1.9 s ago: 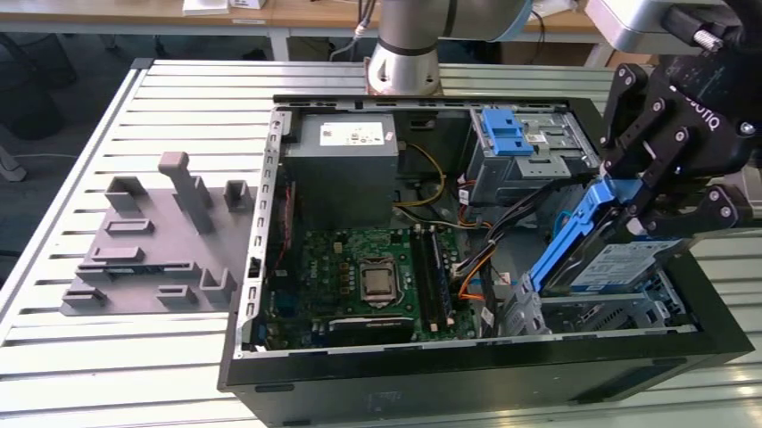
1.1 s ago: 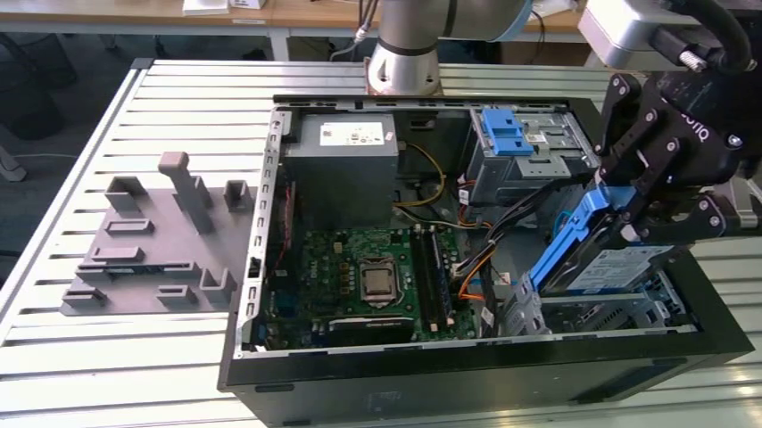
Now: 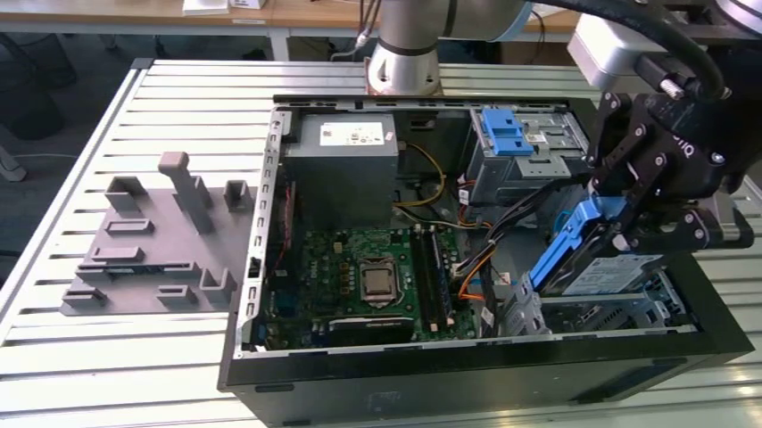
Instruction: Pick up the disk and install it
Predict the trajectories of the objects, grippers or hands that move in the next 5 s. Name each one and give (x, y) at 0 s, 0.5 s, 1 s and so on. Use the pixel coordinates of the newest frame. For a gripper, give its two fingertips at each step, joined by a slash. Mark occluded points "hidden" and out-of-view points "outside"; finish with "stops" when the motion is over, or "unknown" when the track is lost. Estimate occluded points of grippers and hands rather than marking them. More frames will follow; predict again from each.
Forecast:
hard disk in blue caddy: (606, 256) (603, 259) (599, 262) (596, 265) (589, 274) (582, 284) (575, 293) (569, 301) stops
gripper: (585, 223)/(597, 251) (582, 227)/(594, 255) (579, 231)/(591, 258) (576, 234)/(588, 261) (575, 236)/(586, 263) (573, 238)/(584, 266) (570, 237)/(584, 271) (570, 242)/(581, 270) (572, 254)/(575, 262) (572, 259)/(572, 260) (571, 261)/(571, 262)

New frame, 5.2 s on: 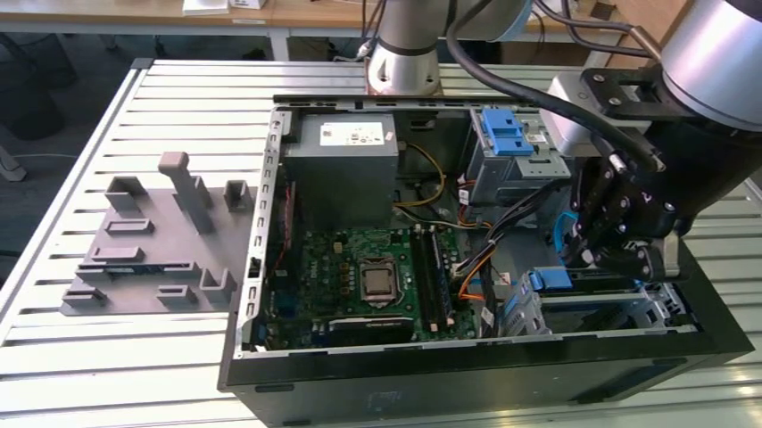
gripper: (570, 262)/(570, 262) (569, 263)/(570, 263) (574, 263)/(574, 264) (582, 263)/(583, 263) (592, 262)/(592, 263) (600, 262)/(600, 262) (610, 262)/(610, 262) (616, 261)/(616, 262) (619, 262)/(620, 262) (621, 259)/(621, 260) (623, 255)/(623, 255)

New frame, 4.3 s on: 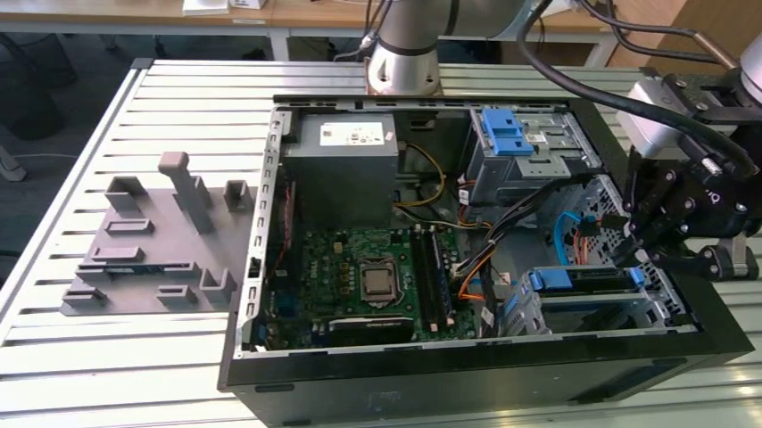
gripper: (620, 261)/(620, 261) (622, 257)/(623, 257) (623, 253)/(624, 254) (623, 248)/(623, 248) (623, 243)/(623, 243) (624, 237)/(624, 237) (624, 233)/(624, 233) (622, 230)/(623, 231) (618, 224)/(619, 225) stops

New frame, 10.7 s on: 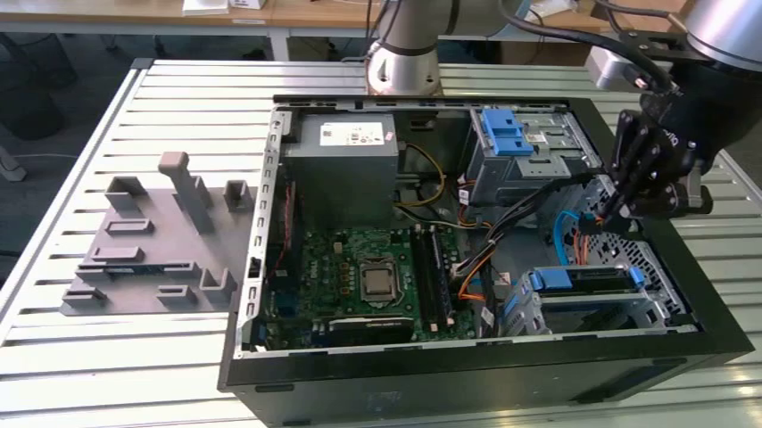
gripper: (608, 219)/(610, 224) (606, 221)/(608, 226) (606, 222)/(608, 227) (605, 223)/(607, 228) (604, 227)/(607, 232) (603, 228)/(606, 234) (604, 232)/(607, 237) (606, 237)/(609, 243) (609, 243)/(612, 248) (611, 247)/(614, 252) (612, 250)/(615, 255)

